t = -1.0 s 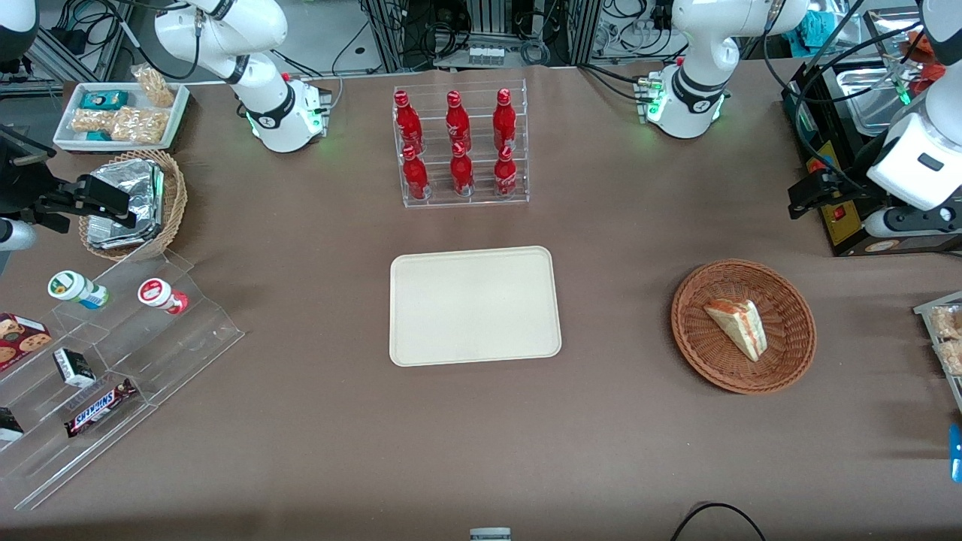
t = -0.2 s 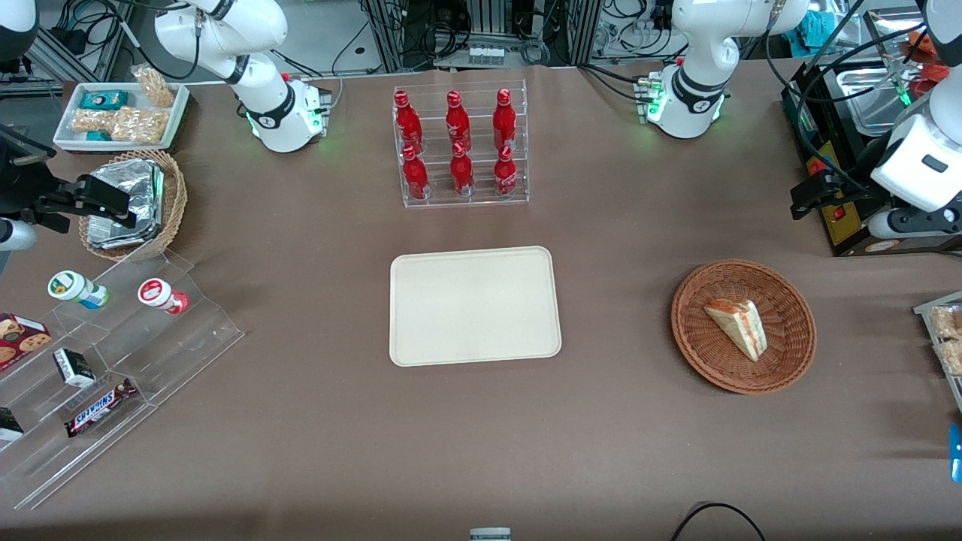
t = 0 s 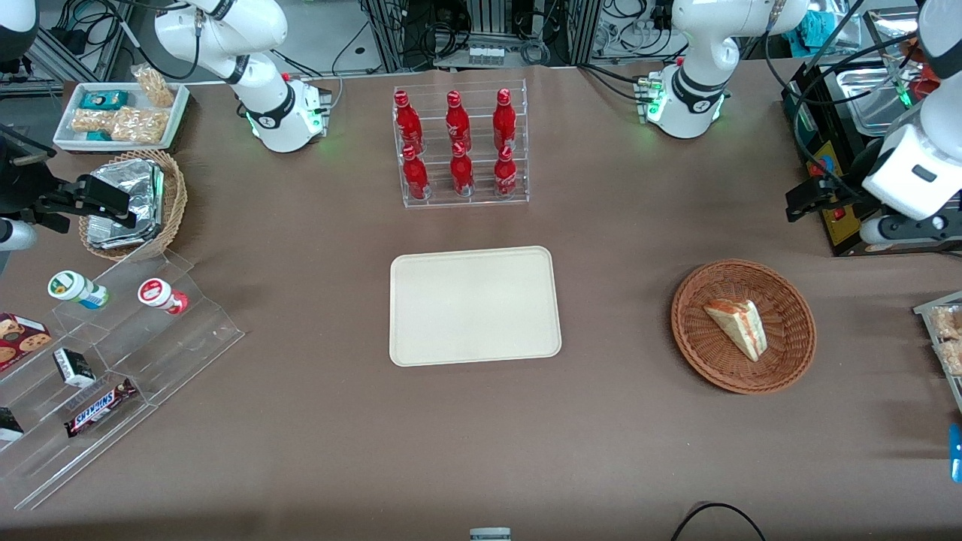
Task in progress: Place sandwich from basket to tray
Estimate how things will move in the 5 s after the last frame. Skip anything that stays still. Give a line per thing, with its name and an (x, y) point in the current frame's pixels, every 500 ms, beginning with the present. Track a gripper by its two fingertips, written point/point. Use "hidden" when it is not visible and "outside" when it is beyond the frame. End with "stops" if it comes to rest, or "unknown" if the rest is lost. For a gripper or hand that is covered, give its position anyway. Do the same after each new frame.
triangular sandwich: (738, 326) (738, 326) (738, 326) (738, 326) (738, 326) (731, 321) (669, 319) (583, 317) (520, 311) (475, 307) (472, 302)
gripper: (791, 216)/(851, 211) (768, 255)/(820, 249) (752, 298)/(795, 291) (748, 326)/(773, 299) (730, 330)/(746, 304) (739, 305)/(745, 300) (676, 299)/(683, 298) (556, 305)/(563, 304) (483, 297)/(489, 296) (472, 290)/(478, 289) (460, 287)/(479, 283)

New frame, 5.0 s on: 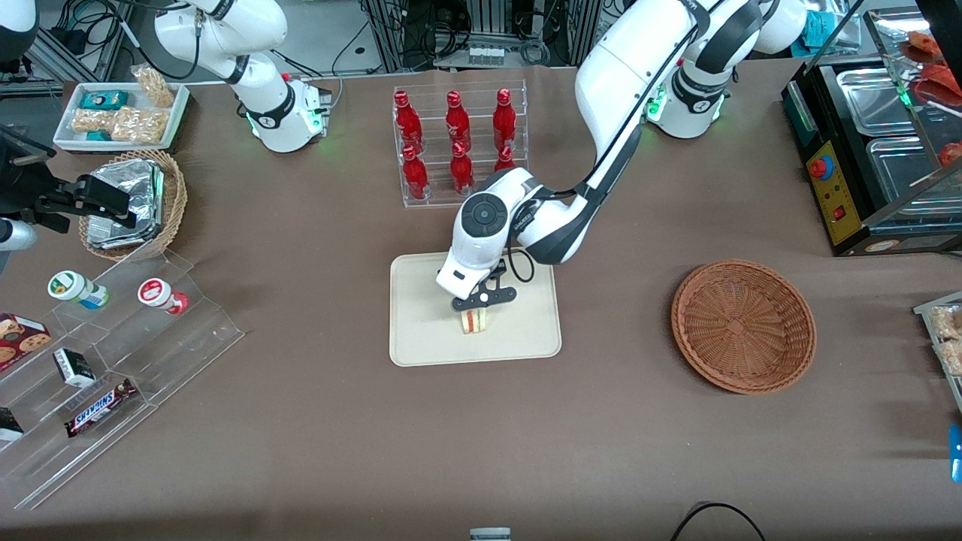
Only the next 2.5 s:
gripper: (461, 286)/(478, 283) (464, 277)/(507, 269) (544, 285)/(590, 272) (621, 286)/(670, 276) (689, 240)/(743, 238) (745, 214)/(802, 219)

